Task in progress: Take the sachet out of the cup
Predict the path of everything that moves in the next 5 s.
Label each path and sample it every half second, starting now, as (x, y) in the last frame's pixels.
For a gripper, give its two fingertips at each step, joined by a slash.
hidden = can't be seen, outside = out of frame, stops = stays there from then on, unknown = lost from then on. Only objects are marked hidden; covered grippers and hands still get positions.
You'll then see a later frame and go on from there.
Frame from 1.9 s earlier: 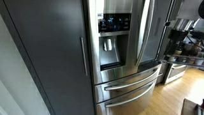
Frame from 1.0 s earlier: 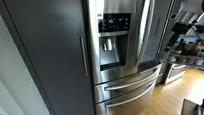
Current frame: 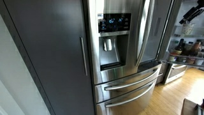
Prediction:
gripper: (187, 21)/(180, 24) (191, 20)/(182, 23) outside/(191, 22) (202, 21)/(189, 20) outside/(192, 17) outside/(198, 20) outside/(199, 21) outside/(197, 22) outside/(193, 22) outside/(192, 24) (201, 26)/(194, 25)

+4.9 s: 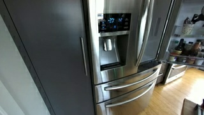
white patterned paper cup: (188, 29) (190, 29) (189, 27) (188, 23) (187, 20) (182, 19) (174, 23) (170, 28) (168, 31) (162, 40) (153, 48)
dark red sachet: (187, 23) (190, 23) (188, 20) (187, 17) (186, 14) (182, 11) (174, 16) (170, 20) (168, 24) (161, 34) (151, 43)
gripper: (203, 26)/(193, 25) (198, 26)/(196, 26) (197, 25)/(197, 25) (196, 20)/(195, 20) (193, 15)/(193, 15) (188, 12)/(188, 12) (181, 15)/(180, 15) (172, 26)/(172, 26) (172, 26)/(172, 26) (165, 35)/(165, 35) (156, 44)/(156, 44)

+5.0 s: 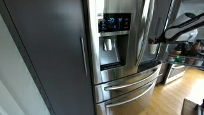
white patterned paper cup: (153, 48) (150, 50) (148, 52) (145, 53) (143, 54) stops
dark red sachet: (151, 43) (149, 45) (148, 47) (147, 48) hidden hidden hidden hidden hidden hidden hidden
gripper: (156, 44)/(156, 44) (151, 47)/(151, 47) (151, 48)/(151, 48) (147, 50)/(147, 50) (145, 50)/(144, 50) (148, 51)/(145, 50) (152, 48)/(145, 46) (151, 46)/(144, 45) (148, 48)/(141, 47) (144, 49)/(140, 48) (142, 49)/(142, 49)

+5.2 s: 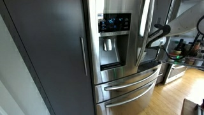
white patterned paper cup: (142, 55) (142, 55) (141, 55) (141, 56) (141, 56) (141, 56) (138, 56) (135, 57) stops
gripper: (142, 49)/(142, 49) (142, 47)/(142, 47) (142, 44)/(142, 44) (141, 40)/(141, 40) (141, 36)/(141, 36) (142, 37)/(142, 37) (140, 41)/(140, 41) (135, 43)/(135, 43) stops

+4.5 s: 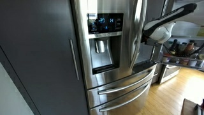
gripper: (135, 44)/(134, 44) (134, 45)/(134, 45) (135, 44)/(135, 44) (135, 44)/(135, 44) (138, 41)/(136, 41) (139, 36)/(133, 35) (145, 40)/(138, 39) (145, 41)/(138, 39) (153, 43)/(146, 43) (153, 48)/(145, 48) (150, 48)/(143, 48)

